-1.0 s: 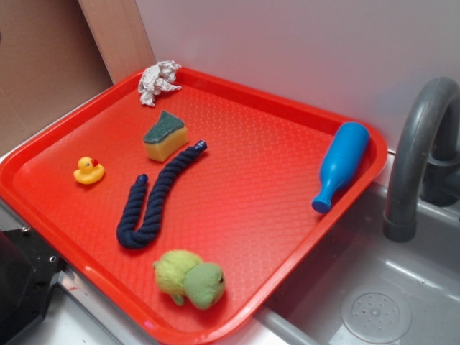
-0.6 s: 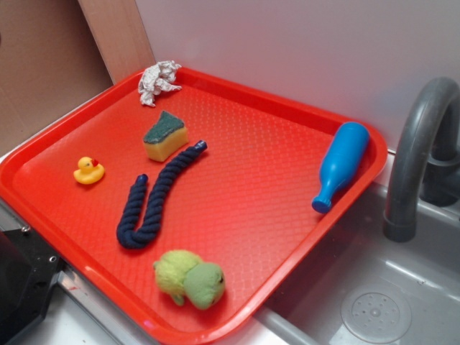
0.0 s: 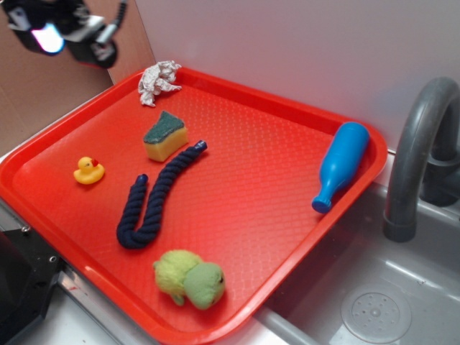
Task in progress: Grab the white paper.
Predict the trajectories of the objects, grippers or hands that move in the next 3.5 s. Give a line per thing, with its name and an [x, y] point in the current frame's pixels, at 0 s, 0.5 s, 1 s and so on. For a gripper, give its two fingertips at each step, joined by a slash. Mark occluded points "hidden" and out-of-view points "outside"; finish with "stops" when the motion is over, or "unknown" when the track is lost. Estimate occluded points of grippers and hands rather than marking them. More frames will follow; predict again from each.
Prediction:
crumpled white paper: [157, 82] [157, 82] [157, 82] [150, 83] [137, 93] [132, 99] [124, 72] [116, 43]
robot's right gripper: [67, 45]/[110, 52] [114, 66]/[161, 65] [139, 78]/[182, 76] [128, 68]/[167, 65] [131, 84]/[150, 83] [140, 88]/[152, 90] [150, 68]/[163, 72] [132, 22]/[146, 25]

